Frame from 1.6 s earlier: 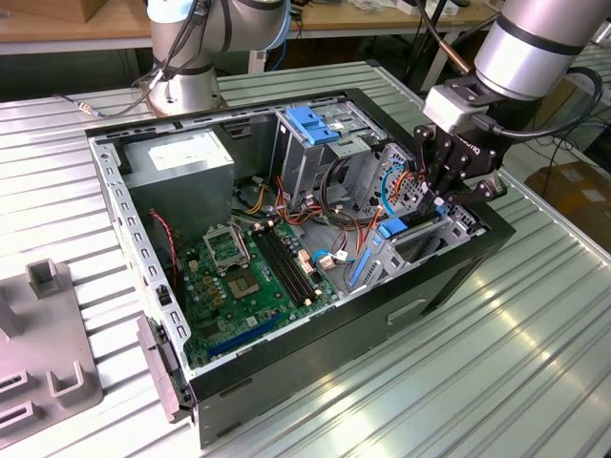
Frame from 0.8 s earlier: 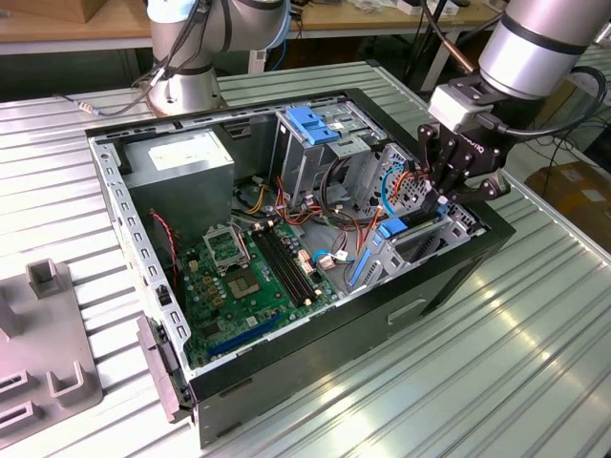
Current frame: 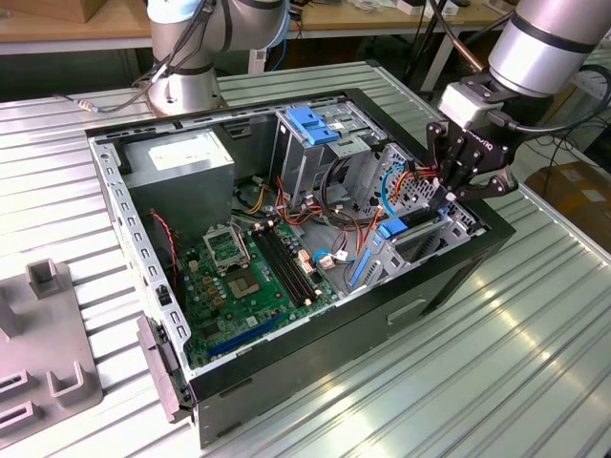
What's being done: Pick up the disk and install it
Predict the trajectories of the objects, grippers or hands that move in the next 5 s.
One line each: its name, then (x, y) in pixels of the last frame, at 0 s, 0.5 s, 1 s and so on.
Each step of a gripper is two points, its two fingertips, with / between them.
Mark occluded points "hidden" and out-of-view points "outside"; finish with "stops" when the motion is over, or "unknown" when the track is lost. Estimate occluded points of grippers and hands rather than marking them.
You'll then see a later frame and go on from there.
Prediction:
gripper: (440, 203)/(440, 203) (443, 200)/(443, 200) (445, 196)/(445, 196) (449, 194)/(449, 194) (451, 194)/(451, 194) (446, 186)/(446, 186) (441, 176)/(442, 176) (443, 172)/(443, 173) (446, 172)/(446, 172) stops

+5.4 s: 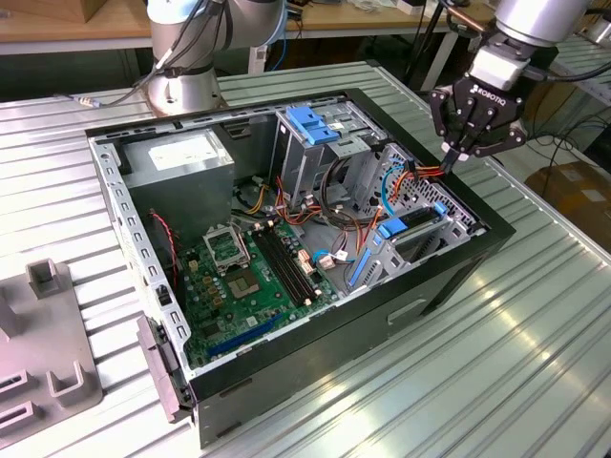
gripper: (448, 166)/(448, 166) (449, 166)/(449, 166) (451, 165)/(451, 165) (452, 165)/(452, 165) (453, 165)/(453, 165) (449, 163)/(459, 166) (450, 162)/(460, 165) (448, 163)/(462, 165) (446, 164)/(460, 165) (444, 165)/(457, 166) (448, 165)/(452, 166)

